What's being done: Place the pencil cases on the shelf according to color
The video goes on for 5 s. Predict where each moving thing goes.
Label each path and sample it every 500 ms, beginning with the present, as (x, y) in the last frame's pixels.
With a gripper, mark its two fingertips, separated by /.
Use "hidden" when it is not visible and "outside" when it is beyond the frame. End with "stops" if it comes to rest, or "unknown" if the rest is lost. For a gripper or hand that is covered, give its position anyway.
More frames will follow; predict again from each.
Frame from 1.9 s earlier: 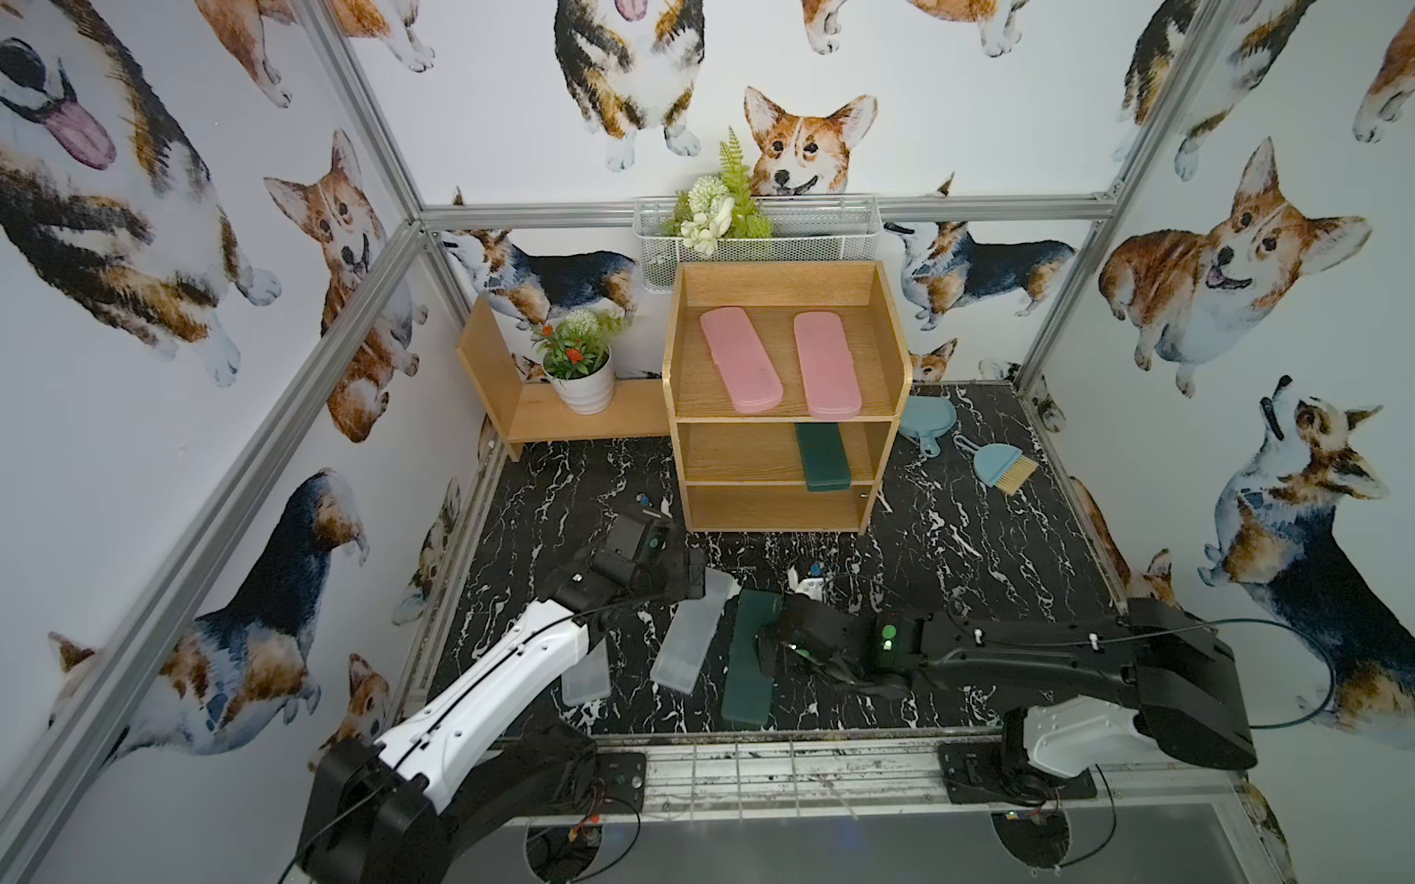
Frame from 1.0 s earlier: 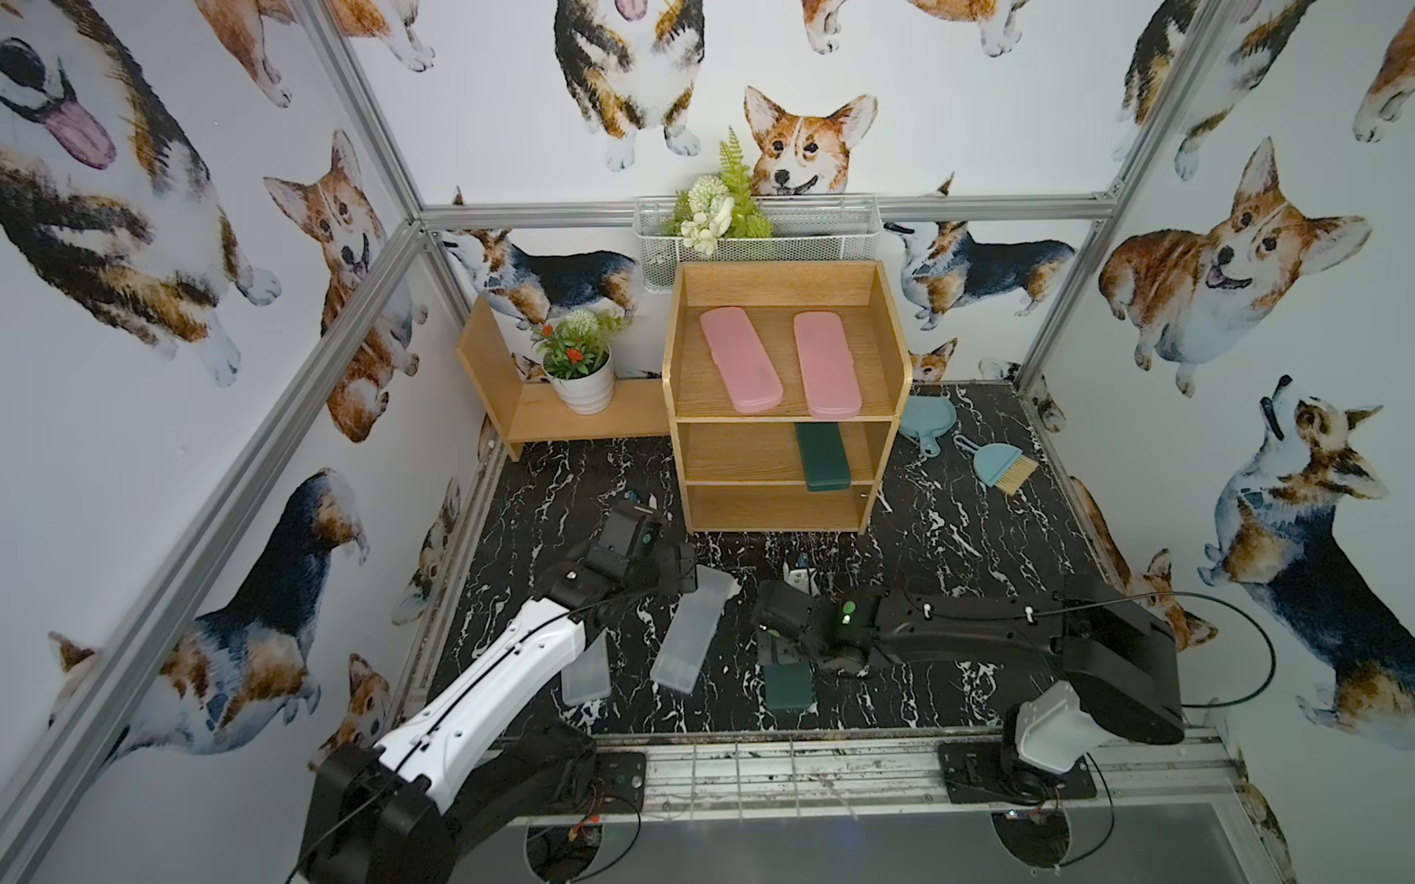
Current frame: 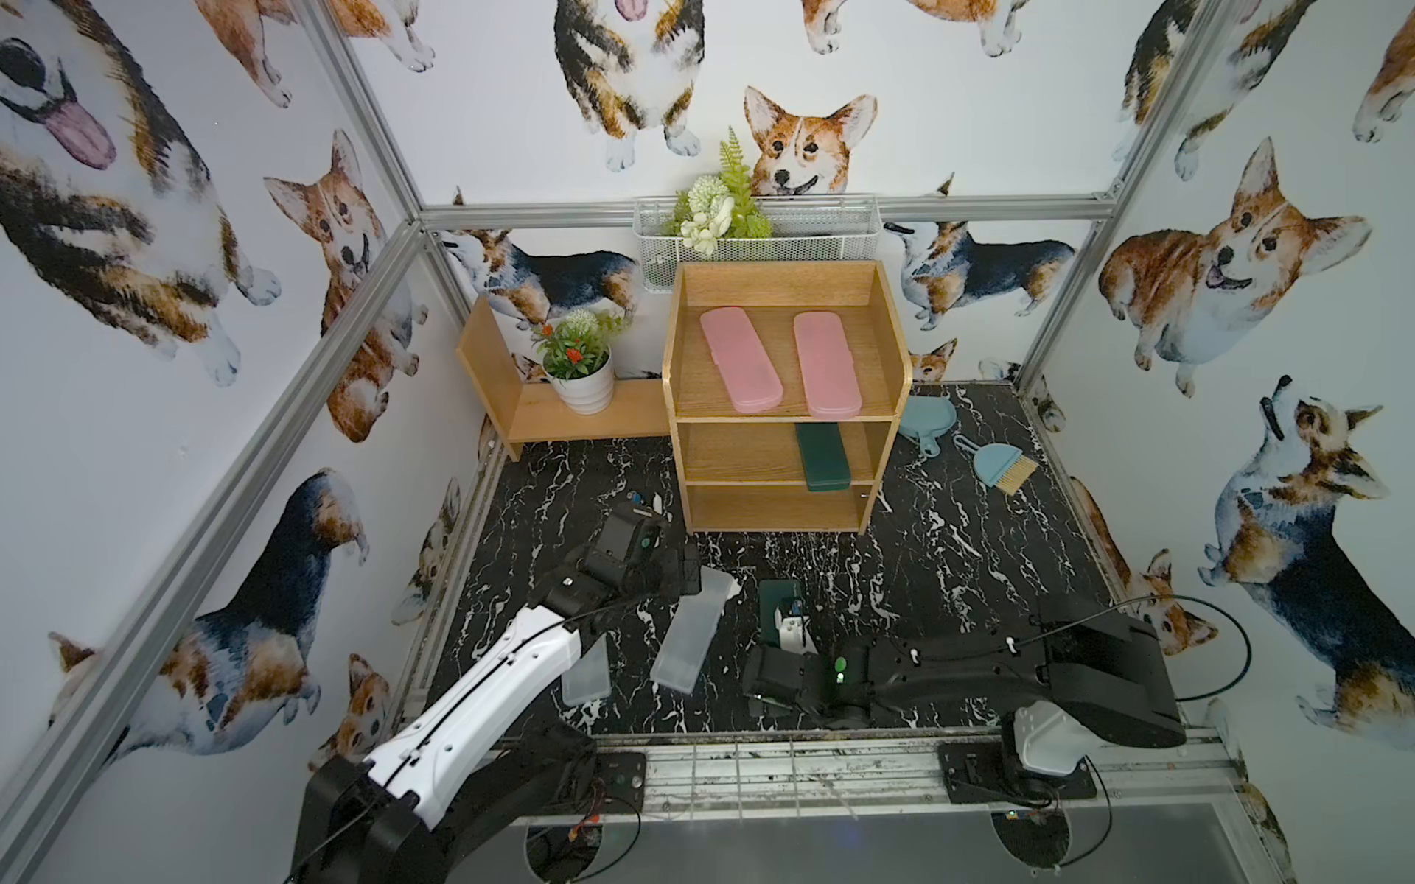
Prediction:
dark green pencil case: (781, 645) (782, 645) (786, 649) (781, 614) (763, 493) (741, 462) (741, 462) (743, 466) (743, 466) (741, 455) (741, 453)
left gripper: (699, 590)/(699, 550) (697, 590)/(697, 550) (696, 590)/(696, 550) (694, 590)/(694, 550) (694, 590)/(694, 550) (696, 590)/(696, 550) (699, 592)/(699, 552) (699, 592)/(699, 552) (699, 590)/(699, 550) (712, 592)/(712, 550) (726, 598)/(723, 552)
right gripper: (750, 712)/(752, 674) (735, 715)/(739, 678) (742, 725)/(745, 686) (752, 716)/(754, 672) (738, 581)/(745, 544) (719, 533)/(721, 495) (716, 530)/(719, 493) (721, 581)/(725, 541) (747, 570)/(754, 533) (751, 557)/(756, 515) (809, 624)/(815, 585)

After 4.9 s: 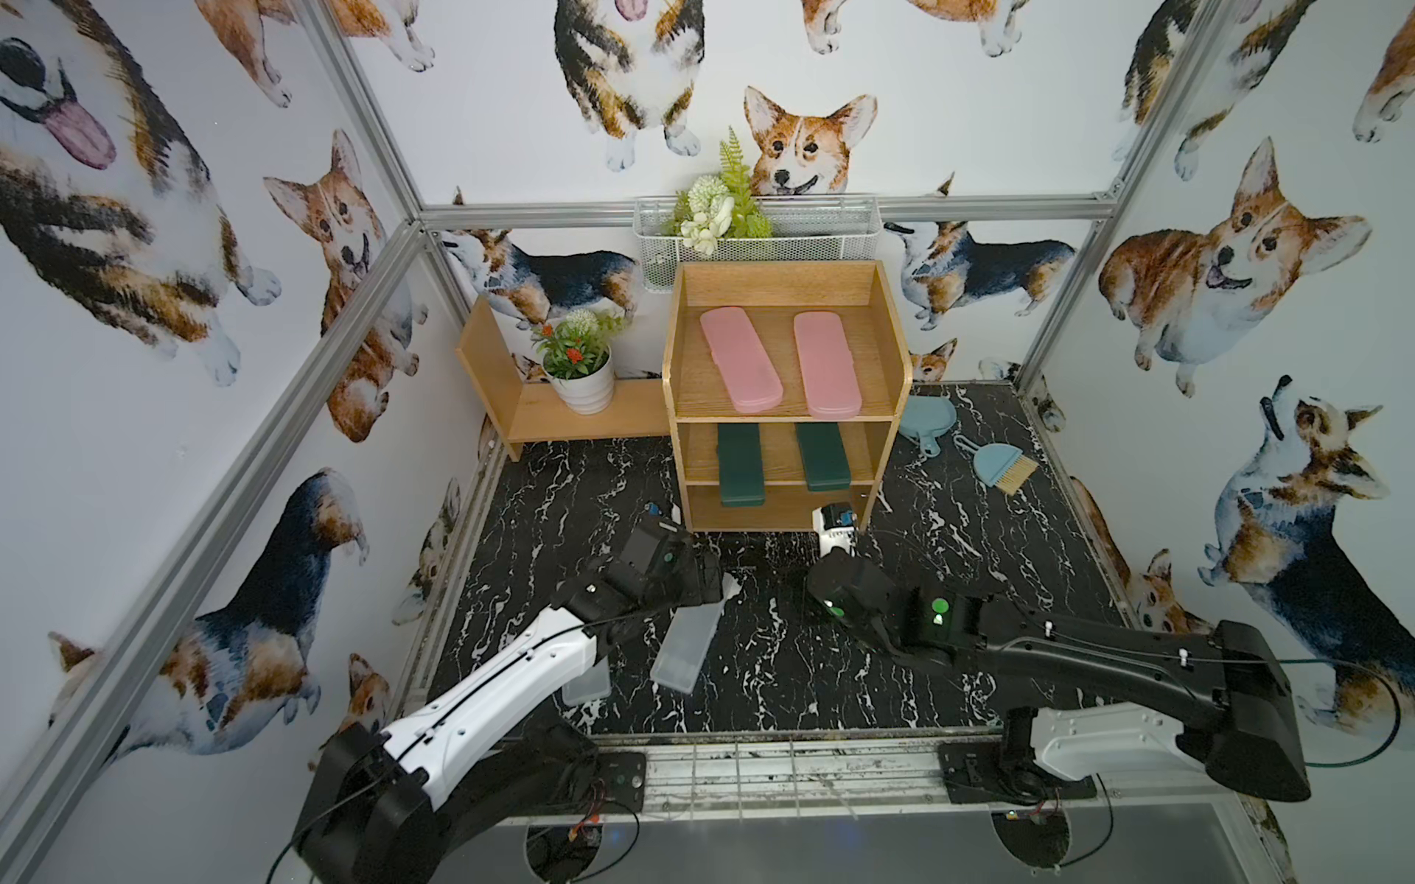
translucent white pencil case: (692, 630) (692, 630) (692, 630) (692, 630) (692, 630) (692, 630) (733, 622) (754, 619) stops
left gripper: (721, 599)/(719, 552) (747, 594)/(743, 550) (777, 547)/(772, 506) (751, 571)/(750, 529) (725, 623)/(727, 583) (723, 661)/(723, 621) (789, 662)/(789, 623) (794, 639)/(791, 600) (709, 618)/(710, 580) (675, 616)/(677, 577) (672, 617)/(674, 577)
right gripper: (800, 617)/(807, 577) (845, 656)/(849, 617) (863, 664)/(867, 624) (858, 665)/(860, 625) (845, 672)/(849, 633) (842, 672)/(847, 632) (839, 669)/(844, 629) (797, 675)/(801, 636) (760, 698)/(763, 659) (762, 694)/(761, 657) (762, 687)/(759, 653)

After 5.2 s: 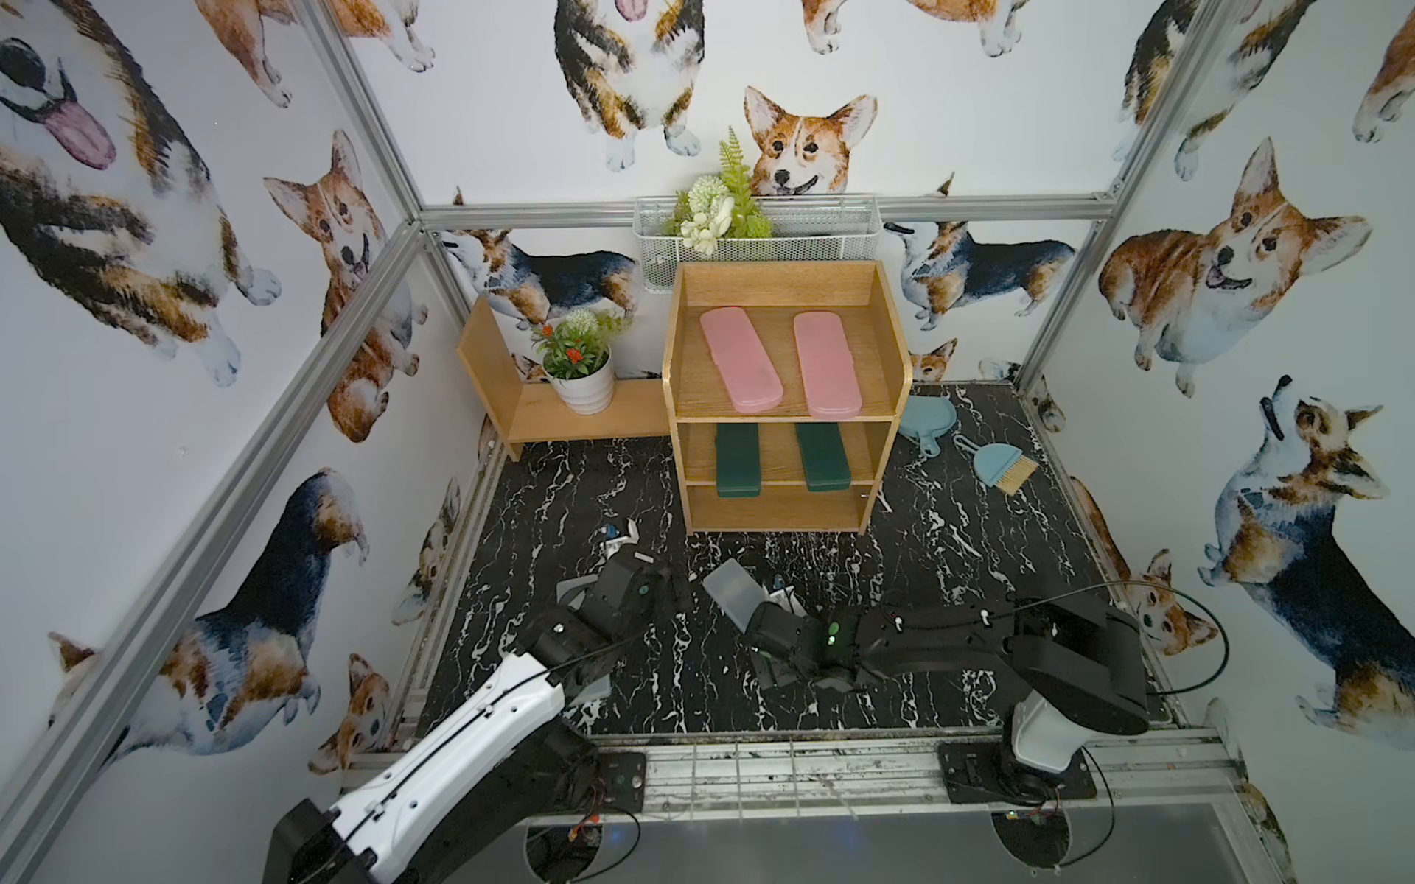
translucent white pencil case: (756, 617) (762, 615) (808, 574) (820, 523) (820, 513) stops
left gripper: (672, 617)/(674, 577) (668, 621)/(670, 581) (669, 616)/(674, 578) (679, 610)/(681, 572) (673, 605)/(678, 567) (652, 601)/(659, 564) (630, 607)/(641, 573) (628, 615)/(645, 587) (625, 620)/(649, 593) (618, 623)/(644, 597) (608, 625)/(634, 602)
right gripper: (761, 685)/(756, 652) (779, 695)/(773, 660) (810, 662)/(810, 626) (813, 605)/(816, 570) (808, 597)/(811, 562) (805, 591)/(807, 555) (811, 611)/(813, 574) (813, 598)/(815, 562) (811, 594)/(814, 557) (817, 627)/(820, 587) (830, 649)/(834, 609)

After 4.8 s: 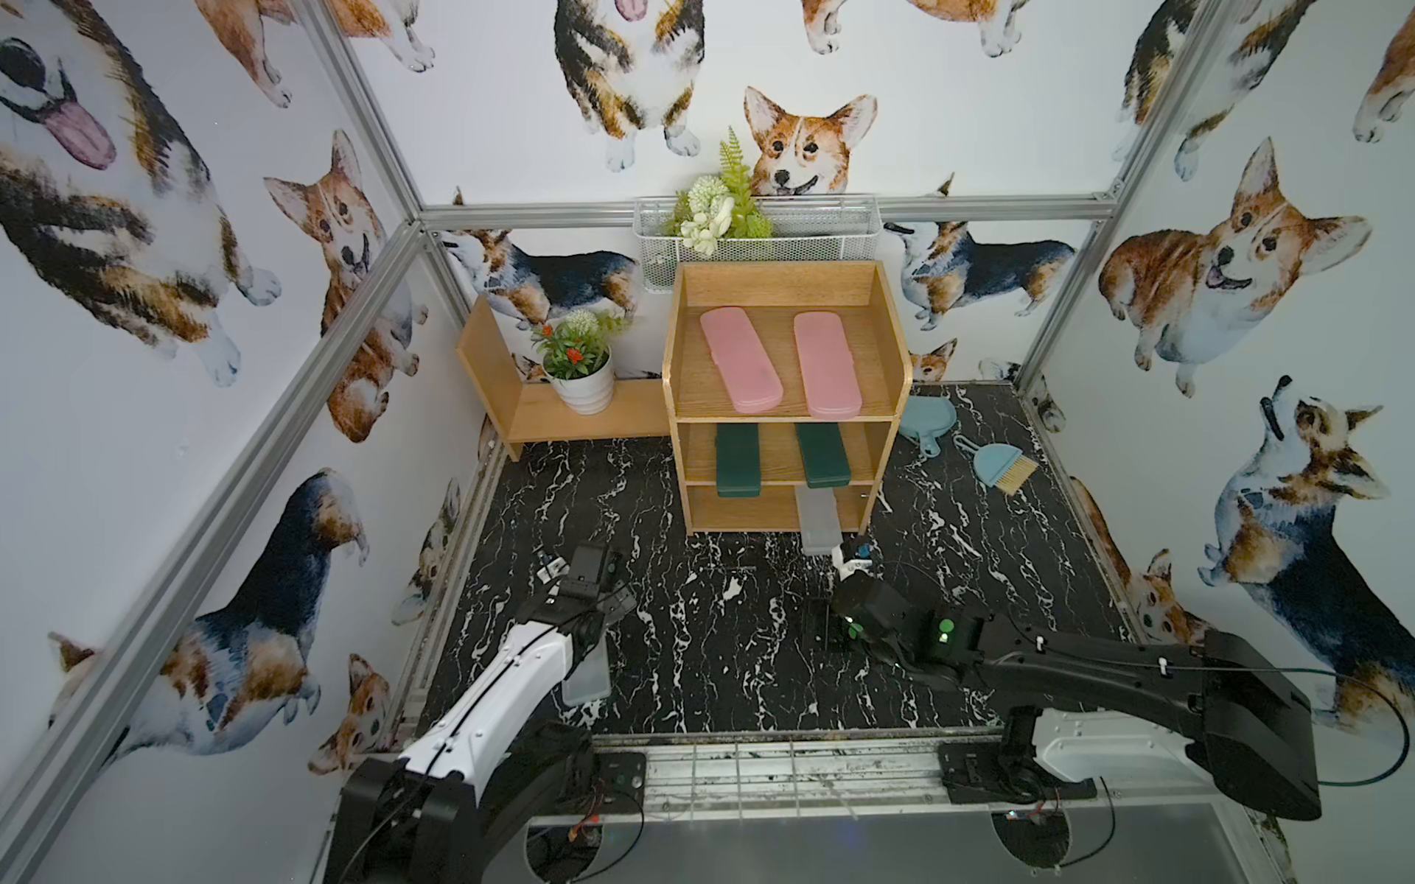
translucent white pencil case: (581, 641) (596, 632) (721, 599) (734, 599) (732, 599) (732, 599) (735, 598) (742, 608) (752, 564) (727, 507) (727, 512)
left gripper: (610, 625)/(634, 601) (614, 625)/(641, 604) (738, 625)/(765, 610) (702, 617)/(719, 593) (648, 614)/(665, 590) (648, 619)/(668, 594) (648, 614)/(669, 590) (648, 614)/(663, 588) stops
right gripper: (825, 645)/(829, 606) (838, 654)/(840, 614) (840, 654)/(842, 614) (781, 662)/(773, 628) (752, 670)/(738, 634) (748, 660)/(734, 625) (752, 651)/(739, 616) (759, 672)/(748, 639) (756, 636)/(751, 603) (721, 586)/(721, 553) (724, 600)/(723, 566)

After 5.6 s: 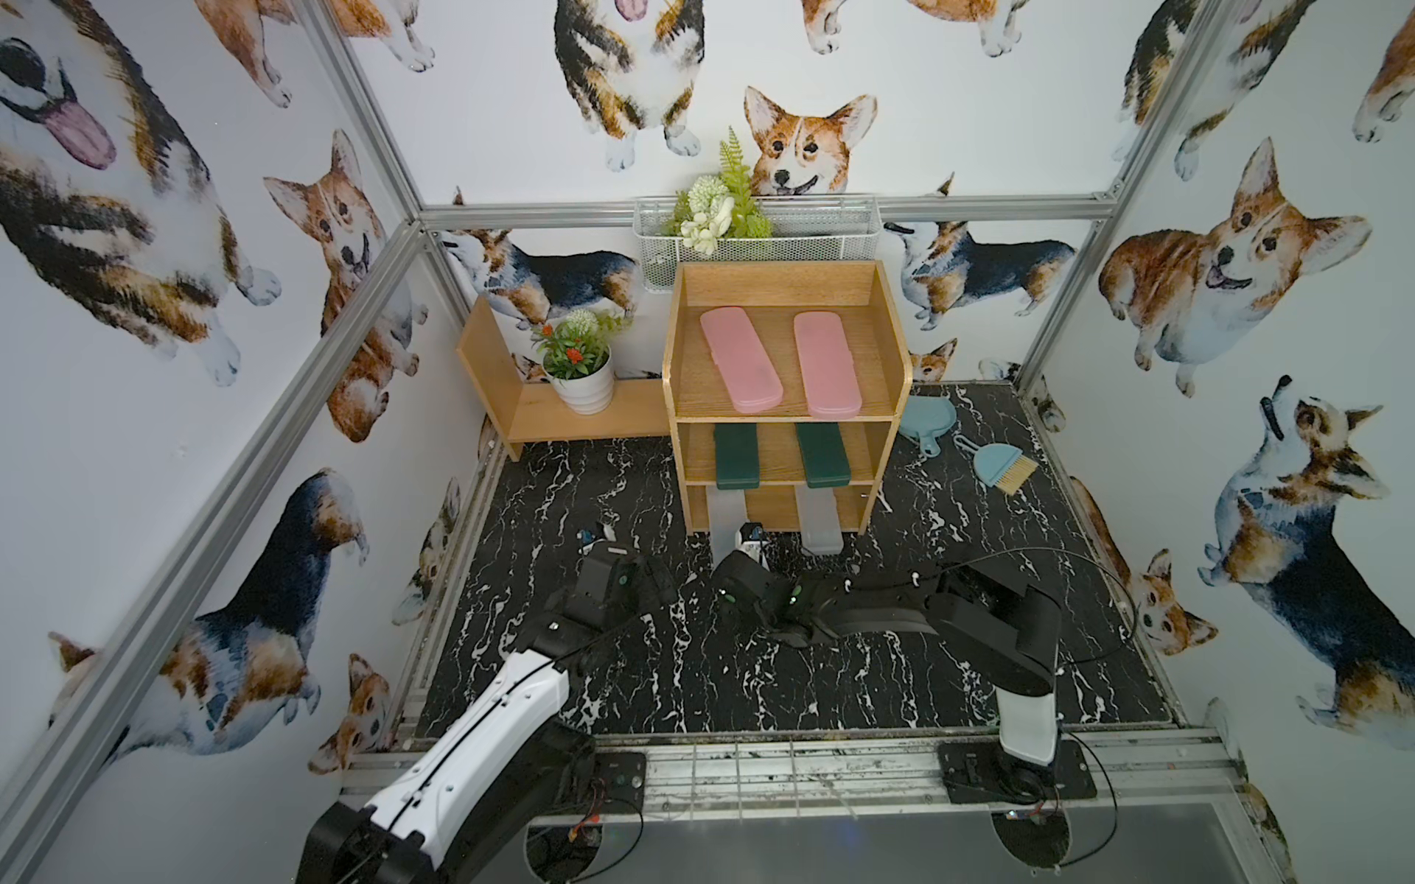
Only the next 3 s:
left gripper: (659, 612)/(672, 583) (658, 607)/(669, 579) (655, 600)/(666, 571) (629, 572)/(638, 539) (613, 549)/(623, 518) (605, 556)/(602, 533) (614, 554)/(562, 544)
right gripper: (727, 617)/(725, 581) (721, 590)/(721, 555) (715, 584)/(715, 549) (786, 588)/(790, 550) (897, 572)/(899, 536) (939, 565)/(936, 533) (949, 564)/(942, 536)

